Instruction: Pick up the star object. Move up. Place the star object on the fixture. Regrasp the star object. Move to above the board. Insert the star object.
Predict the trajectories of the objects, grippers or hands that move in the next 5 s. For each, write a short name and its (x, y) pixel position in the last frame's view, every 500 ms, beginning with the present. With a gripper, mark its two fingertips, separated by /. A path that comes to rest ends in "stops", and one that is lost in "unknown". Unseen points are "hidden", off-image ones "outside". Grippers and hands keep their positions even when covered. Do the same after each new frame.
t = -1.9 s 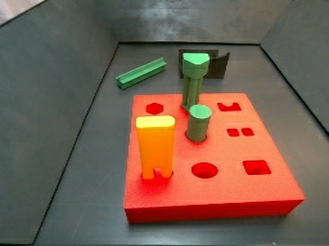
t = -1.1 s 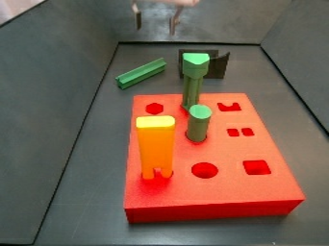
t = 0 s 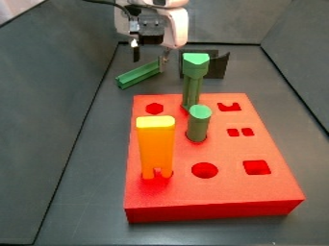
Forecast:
green star peg: (141, 73) (141, 73) (142, 75) (145, 75) (147, 73) (147, 60) (147, 46) (149, 32) (152, 17) (164, 12) (181, 12)
gripper: (162, 71)/(139, 63) (166, 76)/(144, 68) (161, 74)/(151, 70) (164, 72)/(154, 68) (165, 72)/(155, 68) (166, 58)/(156, 55) (168, 44)/(157, 41) (168, 27)/(157, 24) (169, 9)/(156, 6) (183, 8)/(166, 7) (192, 8)/(174, 9)

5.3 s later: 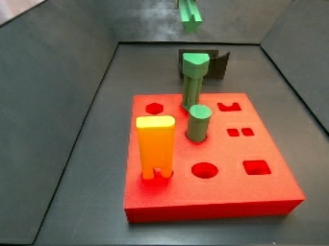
green star peg: (189, 12) (196, 13) (202, 14) (208, 15) (205, 42) (205, 53) stops
gripper: (196, 8)/(179, 9) (205, 5)/(190, 6) (214, 4)/(199, 4) (211, 27)/(197, 27) (209, 53)/(195, 53) (209, 59)/(197, 59) (220, 49)/(191, 49) (225, 25)/(193, 24) (235, 6)/(199, 3) outside outside

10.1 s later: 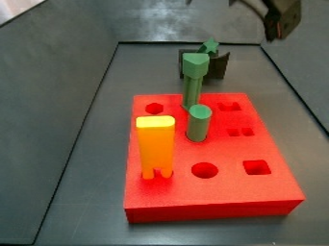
green star peg: (205, 53) (206, 53) (206, 53) (211, 37) (216, 16) hidden hidden hidden (161, 2) (157, 7) (153, 11)
gripper: (227, 6)/(190, 4) (225, 31)/(191, 30) (223, 52)/(191, 52) (218, 41)/(203, 41) (225, 17)/(208, 17) outside outside outside outside outside outside

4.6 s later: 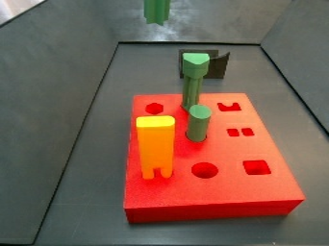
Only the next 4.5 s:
green star peg: (157, 8) (152, 11) (153, 34) (161, 56) (157, 76) (157, 83) (156, 90) (159, 93) (159, 97) (155, 106)
yellow two-pronged peg: (156, 146) (156, 146) (156, 146) (156, 146) (156, 146) (156, 146) (156, 146) (156, 146) (154, 146) (148, 146)
gripper: outside outside outside (179, 45)/(150, 39) (173, 68)/(149, 59) (178, 80)/(155, 71) (171, 85)/(149, 75) (172, 86)/(149, 75) (172, 95)/(150, 84) (163, 111)/(141, 100)

